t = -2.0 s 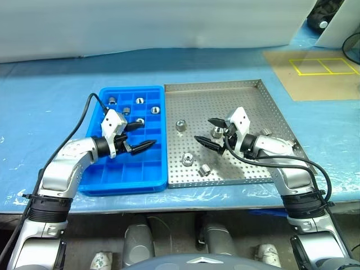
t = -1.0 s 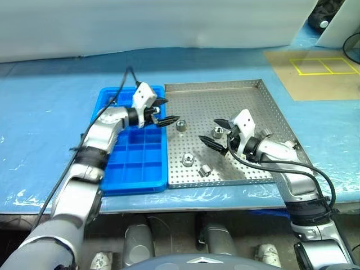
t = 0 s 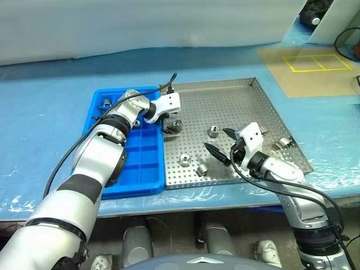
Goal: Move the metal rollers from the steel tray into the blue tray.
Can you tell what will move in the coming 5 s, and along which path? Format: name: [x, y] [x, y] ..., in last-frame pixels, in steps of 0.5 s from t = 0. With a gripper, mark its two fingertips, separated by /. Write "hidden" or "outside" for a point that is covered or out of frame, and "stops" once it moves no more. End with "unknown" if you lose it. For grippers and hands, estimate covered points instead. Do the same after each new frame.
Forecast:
metal roller: [177, 125] [178, 127] [181, 128] [182, 129] [182, 129] [175, 128] [173, 128] [174, 129] [178, 130] [174, 128] [165, 123]
blue compartment tray: [123, 140] [124, 141] [127, 143] [128, 143] [126, 144] [118, 146] [116, 147] [116, 147] [116, 147] [118, 147] [121, 145]
left gripper: [174, 116]/[177, 133] [176, 118]/[177, 134] [180, 119]/[181, 134] [181, 119]/[182, 135] [186, 117]/[187, 133] [183, 120]/[183, 134] [177, 123]/[174, 136] [176, 124]/[172, 136] [182, 126]/[179, 135] [177, 124]/[175, 133] [166, 118]/[164, 129]
right gripper: [222, 129]/[204, 143] [225, 130]/[205, 144] [228, 130]/[208, 143] [229, 130]/[209, 143] [229, 131]/[209, 143] [231, 135]/[210, 146] [230, 135]/[209, 147] [231, 135]/[210, 147] [233, 136]/[211, 147] [225, 128]/[205, 141] [210, 114]/[194, 130]

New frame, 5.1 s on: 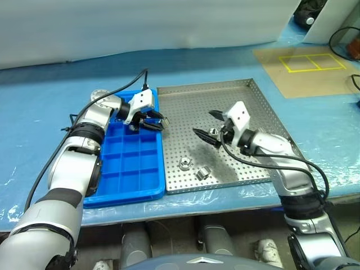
metal roller: [164, 123] [132, 114] [106, 140] [108, 145] [111, 150] [109, 151] hidden hidden hidden hidden hidden
metal roller: [185, 164] [197, 164] [200, 165] [199, 165] [199, 165] [196, 164] [186, 163] [185, 163] [184, 163] [182, 163] [188, 158]
metal roller: [213, 133] hidden hidden hidden hidden [227, 139] [216, 136] [214, 135] [212, 135] stops
metal roller: [203, 173] [213, 177] [218, 178] [217, 178] [216, 177] [213, 177] [203, 174] [202, 174] stops
blue compartment tray: [121, 145] [135, 138] [141, 136] [140, 136] [140, 136] [136, 137] [124, 142] [122, 143] [120, 143] stops
left gripper: [164, 117]/[163, 129] [129, 109]/[132, 120] [103, 135]/[109, 146] [102, 138]/[111, 151] [109, 131]/[120, 150] [151, 105]/[158, 125] [190, 127]/[185, 148] [193, 144]/[180, 163] [192, 154]/[177, 171] [189, 159]/[176, 173] [194, 155]/[185, 165]
right gripper: [208, 112]/[192, 129] [164, 109]/[157, 131] [149, 112]/[145, 136] [150, 112]/[146, 136] [157, 110]/[151, 134] [190, 109]/[182, 130] [227, 123]/[212, 140] [229, 128]/[212, 143] [231, 130]/[212, 145] [232, 132]/[213, 146] [230, 128]/[212, 143]

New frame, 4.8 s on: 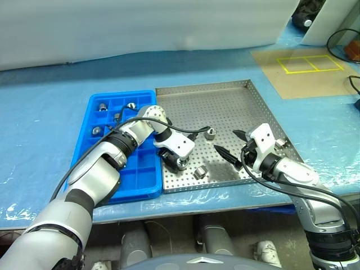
metal roller: hidden hidden [93, 158] [99, 153] [106, 148] hidden hidden [105, 147] stops
metal roller: [182, 163] [195, 152] [160, 141] [128, 140] [116, 145] [121, 138] [128, 134] stops
metal roller: [210, 134] [210, 134] hidden hidden hidden hidden [231, 140] stops
metal roller: [200, 172] [199, 173] [203, 174] [210, 176] [216, 178] [217, 178] [215, 177] stops
blue compartment tray: [118, 144] [118, 144] [119, 142] [127, 139] [136, 137] stops
left gripper: [188, 160]/[177, 171] [201, 148]/[193, 159] [165, 135]/[161, 147] [131, 133]/[132, 147] [118, 138]/[122, 151] [122, 132]/[127, 144] [123, 124]/[133, 138] [119, 117]/[131, 133] [113, 119]/[124, 138] [110, 124]/[122, 143] [112, 121]/[128, 135]
right gripper: [232, 131]/[214, 145] [227, 125]/[209, 141] [193, 125]/[187, 147] [164, 126]/[165, 152] [152, 127]/[155, 153] [154, 128]/[157, 153] [158, 128]/[160, 153] [160, 127]/[162, 152] [157, 121]/[157, 147] [153, 116]/[153, 141] [154, 115]/[154, 141]

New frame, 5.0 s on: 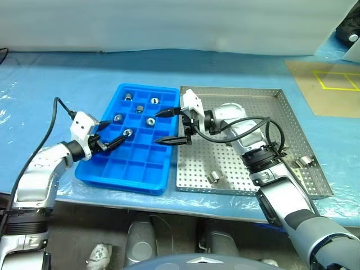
metal roller: [105, 147] [106, 147] [106, 147] hidden hidden [86, 161] [80, 168] [77, 171] hidden [99, 155] [102, 151]
metal roller: [128, 133] [128, 133] [128, 133] [125, 134] [117, 139] [109, 143] [102, 148] [99, 150] hidden [121, 138] [124, 136]
metal roller: [229, 140] [230, 139] [230, 139] [228, 138] [220, 136] [211, 134] [206, 133] [202, 133] [191, 116] [160, 111] [121, 128]
metal roller: [214, 177] [214, 177] [214, 177] [213, 175] [208, 174] [202, 173] [198, 173] [196, 172] [198, 172] [207, 175] [214, 177]
blue compartment tray: [134, 137] [134, 136] [134, 136] [131, 137] [123, 141] [115, 144] [108, 148] [105, 150] [108, 148] [120, 143] [131, 139]
left gripper: [112, 121]/[128, 135] [131, 109]/[147, 125] [151, 97]/[166, 114] [180, 87]/[192, 107] [196, 104]/[204, 123] [211, 121]/[215, 138] [214, 126]/[217, 141] [209, 129]/[213, 139] [199, 112]/[204, 122] [169, 104]/[174, 115] [130, 119]/[137, 130]
right gripper: [154, 115]/[154, 141] [167, 109]/[165, 133] [180, 103]/[175, 126] [200, 100]/[191, 120] [227, 108]/[212, 126] [255, 116]/[233, 132] [259, 121]/[237, 136] [258, 118]/[235, 133] [238, 108]/[219, 126] [202, 102]/[190, 122] [177, 102]/[171, 124]

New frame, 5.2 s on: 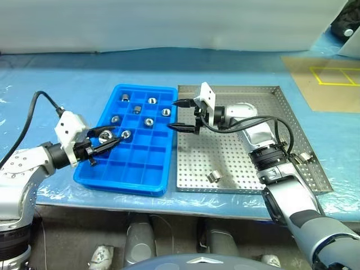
metal roller: [103, 149] [105, 148] [105, 148] [99, 153] [91, 158] [83, 163] hidden [89, 157] [90, 157] hidden hidden
metal roller: [126, 135] [128, 134] [128, 134] hidden hidden [105, 145] hidden hidden hidden hidden hidden
metal roller: [106, 137] [102, 155] [109, 165] hidden hidden hidden [98, 187] [100, 186] [101, 184] stops
metal roller: [214, 177] [216, 177] [216, 177] [211, 175] [205, 173] [199, 171] [199, 172] [201, 173] [204, 173] [202, 171] [199, 164]
blue compartment tray: [133, 138] [134, 137] [134, 137] [127, 139] [119, 142] [111, 145] [112, 145] [116, 144] [118, 142] stops
left gripper: [116, 127]/[123, 138] [113, 145]/[120, 155] [116, 155]/[124, 166] [144, 141]/[152, 158] [182, 129]/[185, 147] [214, 120]/[214, 141] [193, 128]/[191, 149] [174, 139]/[173, 162] [171, 140]/[171, 163] stops
right gripper: [172, 103]/[166, 125] [170, 104]/[166, 126] [172, 104]/[167, 127] [198, 108]/[189, 129] [231, 111]/[217, 131] [263, 117]/[243, 134] [222, 127]/[211, 150] [208, 143]/[205, 167] [203, 153]/[205, 178] [203, 155]/[204, 174] [200, 157]/[201, 167]

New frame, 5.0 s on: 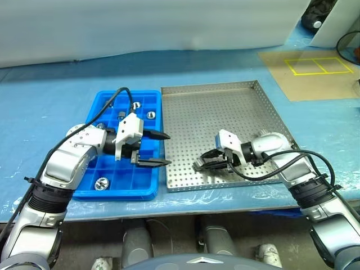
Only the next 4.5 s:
metal roller: hidden [91, 157] [100, 150] [105, 148] [107, 147] [108, 146] [102, 148] [84, 161] stops
metal roller: hidden [114, 140] [122, 136] [127, 134] [129, 133] [130, 132] [124, 134] hidden [105, 143] hidden
metal roller: [102, 184] [103, 183] [110, 177] [114, 174] [116, 173] [116, 172] [112, 174] hidden hidden hidden
metal roller: [199, 164] [182, 139] [153, 134] [142, 137] [139, 142] [143, 151] [139, 156] [124, 163] hidden [123, 164]
blue compartment tray: [119, 142] [120, 142] [129, 139] [134, 137] [136, 136] [137, 136] [131, 137] [112, 142] stops
left gripper: [171, 137]/[172, 162] [142, 116]/[146, 140] [103, 117]/[114, 139] [98, 119]/[113, 141] [103, 117]/[117, 139] [117, 111]/[129, 134] [157, 102]/[163, 125] [209, 105]/[211, 128] [214, 111]/[215, 133] [209, 113]/[210, 134]
right gripper: [200, 157]/[201, 167] [183, 132]/[182, 143] [155, 126]/[155, 137] [143, 130]/[144, 141] [144, 126]/[145, 138] [156, 112]/[157, 128] [195, 89]/[189, 106] [276, 99]/[262, 110] [256, 112]/[244, 121] [256, 118]/[244, 127]

